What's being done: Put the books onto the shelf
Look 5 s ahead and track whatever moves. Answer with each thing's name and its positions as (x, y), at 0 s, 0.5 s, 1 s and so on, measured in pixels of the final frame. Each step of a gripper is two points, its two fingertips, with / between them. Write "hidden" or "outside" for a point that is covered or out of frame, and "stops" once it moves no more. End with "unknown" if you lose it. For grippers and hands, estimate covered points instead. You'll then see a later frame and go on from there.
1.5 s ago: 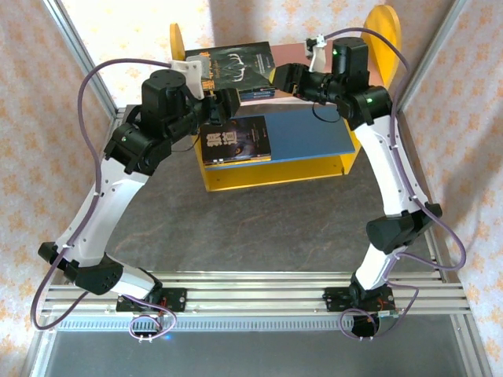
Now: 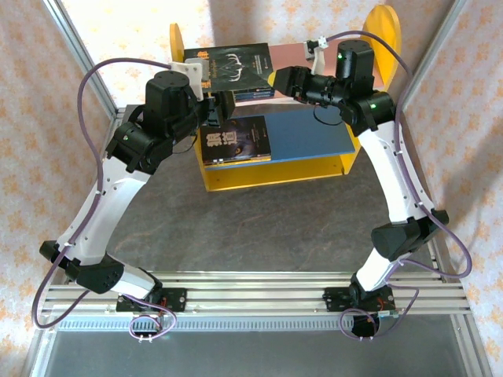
robot's left gripper: (211, 95)/(229, 95) (210, 96)/(228, 96) (209, 96)/(227, 95) (208, 96)/(227, 96) (208, 97)/(226, 97) (208, 97)/(226, 98) (207, 97)/(225, 97) (201, 88)/(220, 88) (146, 82)/(170, 81) (138, 114)/(174, 113) (114, 127)/(153, 121)
robot's right gripper: (269, 80)/(276, 83) (267, 80)/(274, 83) (266, 80)/(274, 83) (266, 83)/(274, 86) (265, 82)/(273, 85) (265, 81)/(272, 85) (265, 81)/(272, 84) (265, 77)/(275, 81) (283, 77)/(299, 80) (308, 114)/(334, 114) (331, 130)/(363, 135)

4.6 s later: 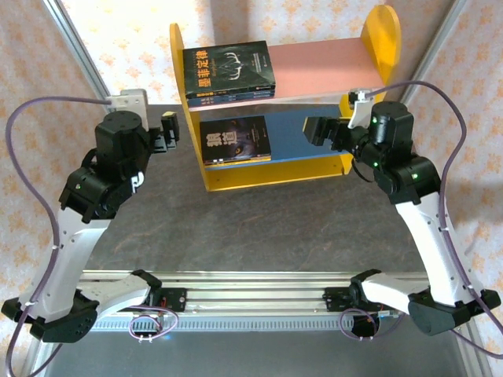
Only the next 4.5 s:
robot's left gripper: (127, 117)/(166, 115) (116, 136)/(153, 129) (110, 167)/(142, 155) (127, 181)/(155, 172) (143, 180)/(169, 174) (148, 176)/(174, 172) stops
robot's right gripper: (309, 120)/(339, 120) (337, 135)/(369, 141) (354, 146)/(387, 157) (354, 152)/(385, 163) (346, 162)/(377, 170) (347, 168)/(376, 176) (345, 168)/(371, 174) (343, 172)/(369, 178) (337, 176)/(362, 181) (336, 173)/(361, 178)

